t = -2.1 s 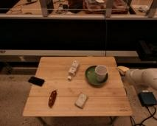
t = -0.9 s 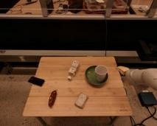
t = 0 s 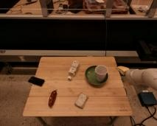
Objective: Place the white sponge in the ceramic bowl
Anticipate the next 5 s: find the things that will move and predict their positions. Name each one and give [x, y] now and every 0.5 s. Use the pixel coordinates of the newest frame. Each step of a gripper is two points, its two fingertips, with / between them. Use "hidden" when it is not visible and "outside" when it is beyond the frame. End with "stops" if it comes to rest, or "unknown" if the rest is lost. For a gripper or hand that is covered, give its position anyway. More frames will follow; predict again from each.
robot's right gripper: [123, 84]/[116, 68] [122, 88]/[115, 72] [120, 94]/[114, 78] [111, 97]/[103, 82] [105, 109]/[94, 97] [99, 109]/[90, 98] [93, 109]/[83, 100] [89, 107]/[80, 98] [88, 106]/[79, 98] [87, 105]/[78, 97] [86, 103]/[77, 95]

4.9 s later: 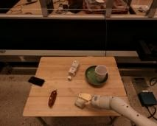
white sponge: [81, 101] [81, 101] [81, 99] [81, 99] [81, 95] [86, 87] [91, 82] [93, 80] [91, 78] [91, 77] [91, 76]
robot's right gripper: [87, 104]/[78, 95] [85, 102]/[76, 93] [85, 100]/[80, 95] [86, 98]/[85, 97] [83, 98]/[82, 97] [88, 90]/[87, 89] [96, 82]/[96, 81] [97, 82]/[96, 81] [94, 80]/[94, 80] [95, 81]/[93, 74] [97, 83]/[92, 70]

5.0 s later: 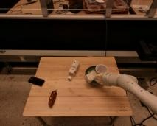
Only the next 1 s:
white sponge: [91, 76] [93, 80] [93, 81]

